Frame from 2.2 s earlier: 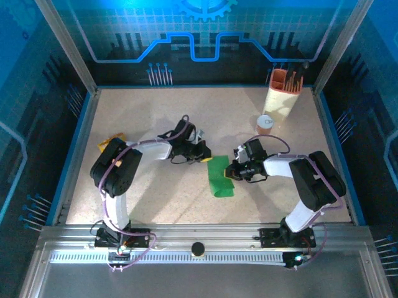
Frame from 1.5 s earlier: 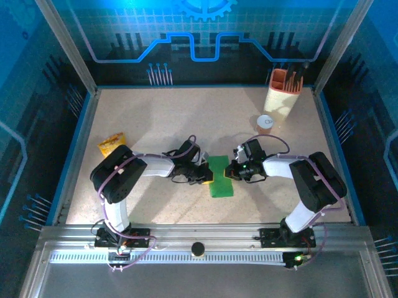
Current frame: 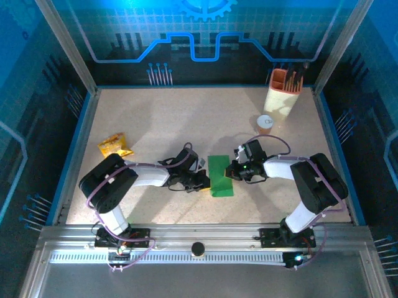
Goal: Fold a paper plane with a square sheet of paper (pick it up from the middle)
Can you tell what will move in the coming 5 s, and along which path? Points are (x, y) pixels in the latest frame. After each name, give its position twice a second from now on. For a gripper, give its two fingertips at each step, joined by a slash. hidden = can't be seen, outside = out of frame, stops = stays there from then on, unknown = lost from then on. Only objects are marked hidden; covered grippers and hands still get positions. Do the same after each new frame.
robot's left gripper: (210, 187)/(211, 187) (215, 191)/(215, 191) (210, 192)/(210, 192) (215, 187)/(215, 187) (211, 197)/(211, 197) (222, 184)/(222, 184) (216, 196)/(216, 196) (208, 196)/(208, 196) (213, 155)/(213, 155) (215, 153)/(215, 153) (217, 153)/(217, 153)
robot's right gripper: (226, 176)/(227, 176) (226, 176)/(227, 176) (227, 176)/(227, 176) (227, 176)/(227, 176) (227, 176)/(227, 176) (227, 176)/(227, 176) (227, 176)/(228, 176) (226, 175)/(227, 175) (233, 163)/(238, 163) (234, 177)/(239, 179) (229, 182)/(236, 184)

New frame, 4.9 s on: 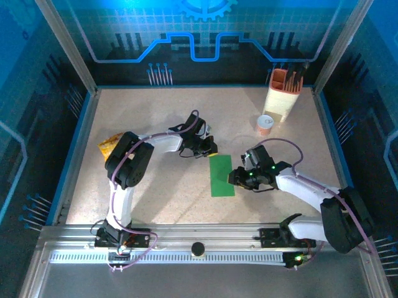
robot's left gripper: (217, 153)/(217, 153) (215, 159)/(216, 159) (215, 159)/(216, 159) (215, 159)/(216, 159) (215, 159)/(216, 159) (215, 159)/(215, 159) (215, 159)/(215, 159) (215, 160)/(215, 160) (215, 160)/(215, 160) (214, 161)/(215, 161) (211, 161)/(215, 159)
robot's right gripper: (229, 181)/(235, 183) (230, 186)/(237, 189) (229, 191)/(236, 194) (228, 191)/(235, 194) (226, 186)/(232, 190) (227, 189)/(234, 193) (228, 191)/(234, 195) (226, 185)/(232, 188) (225, 179)/(230, 182) (226, 174)/(228, 175) (227, 177)/(227, 177)

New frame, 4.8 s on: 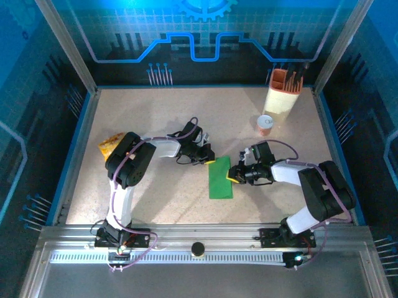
green folded paper: (220, 178) (218, 172) (218, 168) (218, 168) (218, 168) (218, 168) (219, 169) (222, 171) (226, 173) stops
robot's left gripper: (214, 161)/(215, 161) (210, 152)/(218, 150) (219, 181)/(229, 191) (220, 176)/(229, 189) (221, 179)/(228, 189) (222, 180)/(227, 186) (224, 182)/(224, 183) (224, 181)/(224, 181) (233, 179)/(233, 179) (234, 176)/(234, 176) (233, 176)/(233, 176)
robot's right gripper: (227, 177)/(228, 177) (225, 172)/(226, 172) (223, 166)/(224, 167) (224, 168)/(224, 168) (224, 168)/(224, 168) (224, 168)/(225, 168) (224, 168)/(225, 168) (243, 160)/(247, 164) (255, 163)/(260, 166) (240, 177)/(241, 178) (237, 183)/(238, 183)

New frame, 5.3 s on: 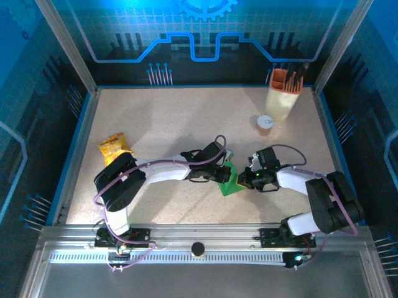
robot's right gripper: (238, 183)/(238, 183) (238, 183)/(238, 183) (238, 183)/(238, 183) (238, 183)/(239, 183) (235, 180)/(236, 181) (226, 190)/(226, 190) (223, 192)/(224, 192) (224, 195)/(225, 195) (234, 184)/(234, 184) (233, 188)/(234, 188) (233, 188)/(233, 188)

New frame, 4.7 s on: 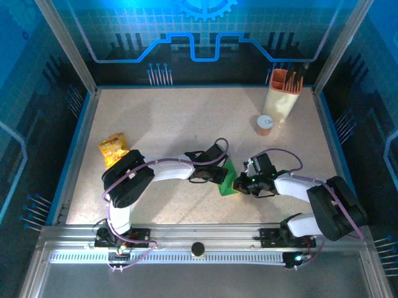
robot's right gripper: (233, 188)/(234, 188) (233, 187)/(233, 188) (233, 187)/(233, 188) (233, 188)/(234, 188) (233, 187)/(234, 188) (233, 187)/(234, 188) (233, 187)/(233, 187) (223, 187)/(224, 187) (221, 190)/(221, 190) (223, 193)/(223, 193) (222, 194)/(222, 194)

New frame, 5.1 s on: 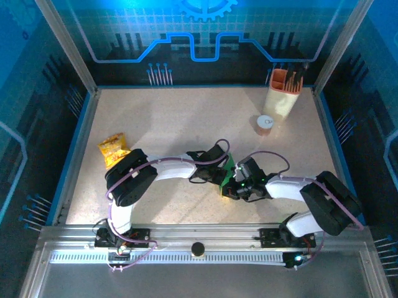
robot's left gripper: (220, 179)/(220, 179) (220, 179)/(220, 179) (220, 179)/(220, 179) (220, 179)/(220, 179) (220, 179)/(220, 179) (220, 179)/(220, 179) (220, 179)/(220, 179) (221, 179)/(221, 179) (221, 179)/(221, 179) (217, 177)/(223, 179) (228, 175)/(228, 175)
robot's right gripper: (222, 194)/(222, 194) (224, 197)/(225, 197) (229, 182)/(229, 182) (226, 180)/(226, 180) (227, 184)/(227, 184) (231, 177)/(231, 177) (233, 168)/(234, 169) (237, 169)/(237, 170) (231, 169)/(232, 170) (230, 175)/(230, 176) (230, 175)/(230, 175)

